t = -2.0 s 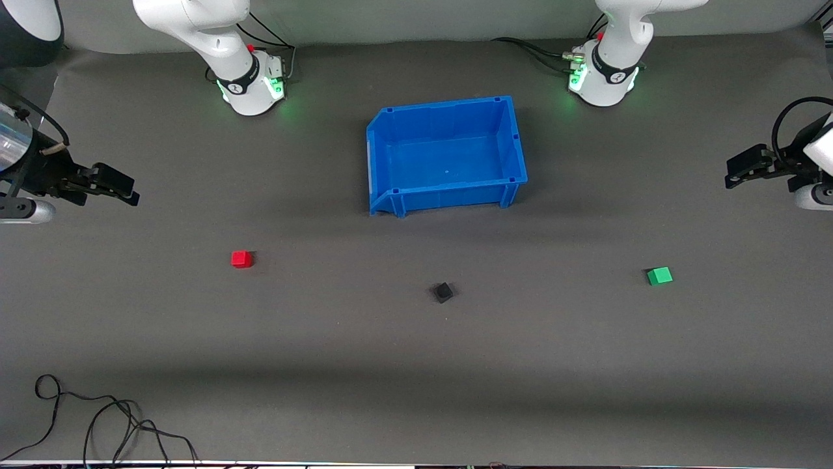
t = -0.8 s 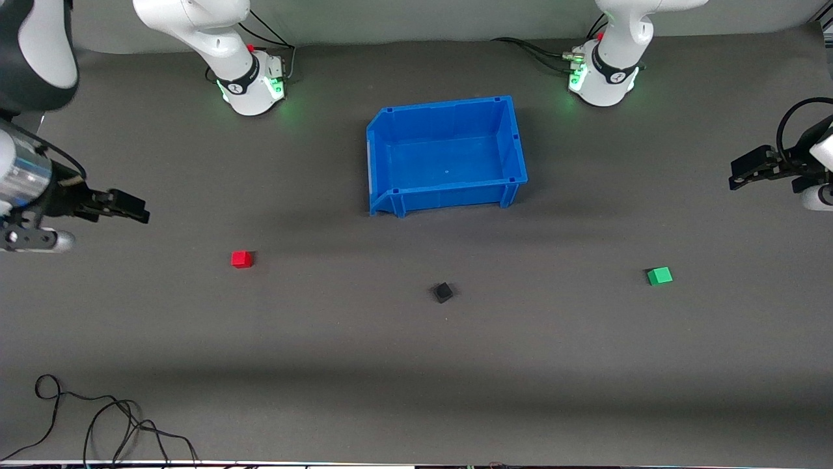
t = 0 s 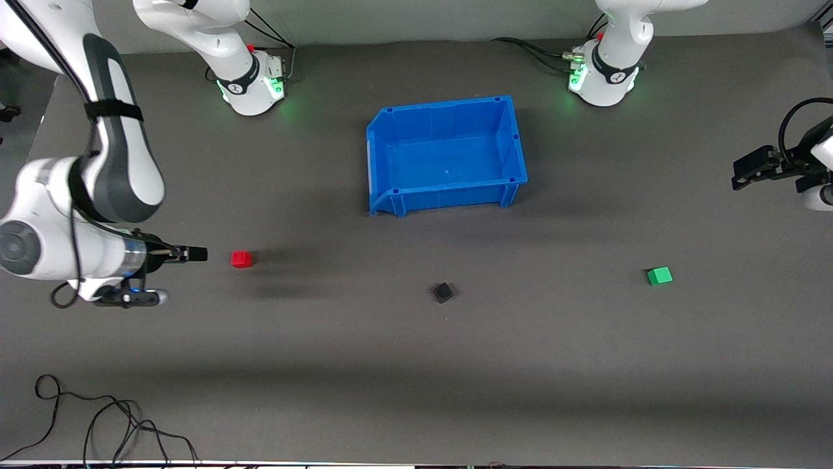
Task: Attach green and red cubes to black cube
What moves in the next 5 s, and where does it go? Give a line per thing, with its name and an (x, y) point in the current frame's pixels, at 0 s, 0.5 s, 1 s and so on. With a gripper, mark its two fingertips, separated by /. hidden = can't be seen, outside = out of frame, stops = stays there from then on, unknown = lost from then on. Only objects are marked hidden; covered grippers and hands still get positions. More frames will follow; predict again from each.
red cube: (241, 259) (241, 259) (241, 259) (241, 259) (243, 259) (271, 263) (320, 273) (364, 287) (402, 298) (418, 302) (425, 301)
robot's left gripper: (736, 185)/(795, 187) (736, 185)/(795, 187) (737, 185)/(797, 187) (740, 186)/(801, 187) (753, 191)/(810, 186) (761, 219)/(796, 190) (734, 274)/(738, 231) (726, 303)/(707, 265) (691, 288)/(675, 254) (672, 285)/(660, 254) (665, 276)/(661, 265)
robot's right gripper: (168, 255)/(205, 255) (207, 259)/(238, 258) (224, 264)/(252, 263) (233, 263)/(250, 263) (237, 263)/(250, 264) (261, 265)/(273, 272) (315, 270)/(324, 282) (357, 286)/(361, 301) (408, 293)/(409, 308) (418, 297)/(418, 312) (425, 296)/(425, 311)

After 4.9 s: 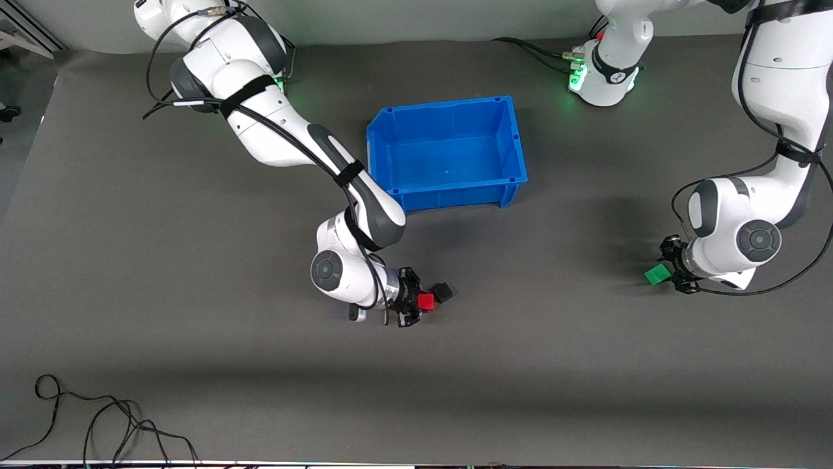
red cube: (424, 301) (427, 302) (430, 300) (427, 299) (420, 296) (417, 291) (424, 287) (445, 290) (459, 288) stops
black cube: (442, 292) (442, 292) (442, 287) (438, 286) (433, 287) (431, 287) (438, 285) (462, 291) (476, 288) stops
green cube: (657, 274) (644, 276) (643, 276) (643, 276) (642, 277) (633, 283) (600, 291) (546, 292) (506, 291) (498, 291) (495, 291)
robot's left gripper: (668, 279)/(661, 261) (655, 274)/(655, 272) (660, 287)/(652, 260) (655, 293)/(653, 264) (647, 293)/(647, 267) (644, 290)/(643, 277) (606, 302)/(604, 288) (551, 301)/(548, 287) (510, 301)/(508, 287) (501, 297)/(499, 282) (517, 312)/(512, 276)
robot's right gripper: (425, 296)/(425, 311) (427, 297)/(427, 312) (432, 294)/(432, 308) (429, 295)/(429, 310) (419, 293)/(421, 307) (414, 286)/(416, 301) (420, 281)/(422, 296) (444, 286)/(444, 301) (462, 281)/(461, 296) (465, 279)/(464, 294) (463, 273)/(461, 302)

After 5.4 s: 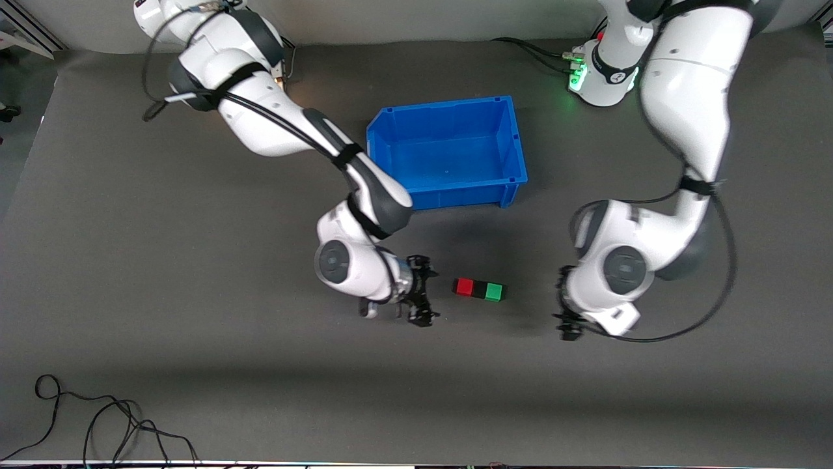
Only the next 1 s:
robot's left gripper: (563, 328)/(563, 289) (665, 316)/(683, 279) (764, 229)/(802, 195)
robot's right gripper: (436, 277)/(437, 314) (372, 273)/(388, 308) (288, 263)/(320, 288)

